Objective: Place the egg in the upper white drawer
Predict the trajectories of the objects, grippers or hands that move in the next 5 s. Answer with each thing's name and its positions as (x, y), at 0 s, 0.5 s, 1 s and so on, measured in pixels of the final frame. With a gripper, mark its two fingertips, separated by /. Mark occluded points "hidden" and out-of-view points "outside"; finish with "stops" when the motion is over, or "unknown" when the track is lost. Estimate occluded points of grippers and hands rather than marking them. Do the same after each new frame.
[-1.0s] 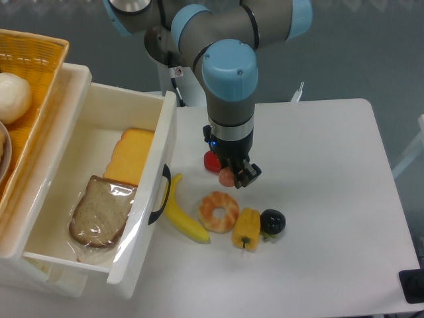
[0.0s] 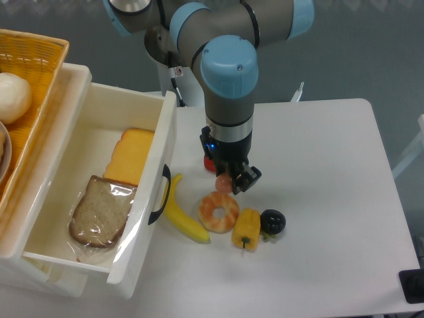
brown egg: (225, 184) (223, 172) (207, 156) (166, 148) (124, 151) (103, 157) (94, 166) (93, 170) (94, 172) (96, 174) (97, 176)
gripper: (238, 187)/(228, 177) (231, 189)/(218, 180) (224, 158)/(210, 151) (172, 154)/(161, 145) (130, 159)/(122, 149) (113, 165)/(106, 154) (102, 174)/(95, 162) (103, 177)/(97, 165) (105, 180)/(99, 168) (106, 182)/(100, 170) (107, 183)/(100, 172)

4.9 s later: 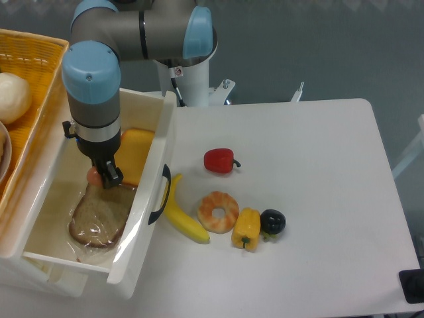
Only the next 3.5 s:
brown egg: (97, 176) (97, 178) (94, 178) (94, 180) (95, 182) (96, 183) (96, 183) (97, 186)
gripper: (107, 184)/(100, 172) (108, 185)/(102, 173) (105, 185)/(98, 173) (105, 186)/(99, 174) (106, 188)/(99, 175) (107, 190)/(100, 176) (107, 190)/(100, 177) (111, 196)/(94, 164)

